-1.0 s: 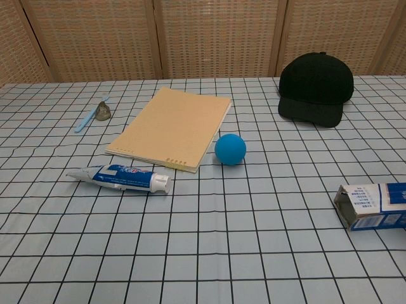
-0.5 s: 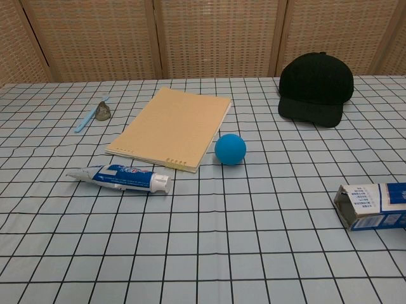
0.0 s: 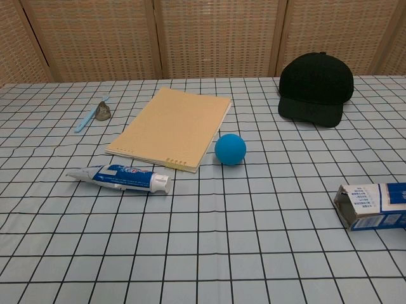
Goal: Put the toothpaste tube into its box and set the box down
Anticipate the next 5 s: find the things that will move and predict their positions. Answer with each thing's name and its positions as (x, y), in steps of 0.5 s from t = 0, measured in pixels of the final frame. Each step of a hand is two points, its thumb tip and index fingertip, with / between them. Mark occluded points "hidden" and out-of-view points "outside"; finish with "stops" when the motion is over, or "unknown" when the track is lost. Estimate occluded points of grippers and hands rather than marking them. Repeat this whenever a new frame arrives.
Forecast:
blue and white toothpaste tube: (122, 179) (122, 179) (122, 179) (122, 179) (123, 175) (110, 139) (86, 114) (82, 114) (85, 113) (96, 98) (121, 68)
blue toothpaste box: (377, 206) (377, 206) (377, 206) (377, 206) (377, 206) (377, 206) (377, 206) (377, 206) (373, 199) (349, 169) (305, 117)
left robot hand: outside (59, 167)/(75, 136) (91, 177)/(106, 149) (106, 185)/(118, 160) (110, 178)/(110, 165) (98, 144)/(93, 130) (74, 121)/(67, 106) (71, 120)/(64, 105) (73, 119)/(66, 104) (84, 105)/(78, 89) (108, 74)/(105, 55)
right robot hand: outside outside outside outside outside outside (405, 193)/(389, 154) (405, 208)/(397, 169) (400, 211)/(395, 175) (370, 187)/(361, 151) (316, 134)/(306, 98)

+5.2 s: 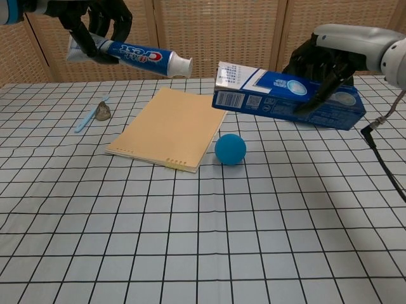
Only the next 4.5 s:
blue and white toothpaste tube: (131, 56) (147, 45) (165, 48) (191, 45) (250, 33) hidden hidden hidden hidden hidden
blue toothpaste box: (287, 96) (283, 87) (282, 90) (278, 82) (281, 60) (319, 27) (339, 81) (343, 142) (330, 181) (327, 196)
left robot hand: (118, 61)/(116, 42) (135, 50)/(134, 31) (153, 52)/(152, 34) (177, 45)/(178, 27) (216, 15)/(222, 0) outside outside (106, 87)/(137, 26) (52, 124)/(80, 62) (25, 141)/(51, 77)
right robot hand: (294, 113)/(284, 77) (290, 103)/(287, 67) (290, 106)/(287, 72) (286, 101)/(285, 66) (288, 84)/(294, 47) (315, 38)/(332, 9) (338, 94)/(347, 62) (346, 157)/(347, 123) (337, 194)/(327, 144) (341, 203)/(316, 129)

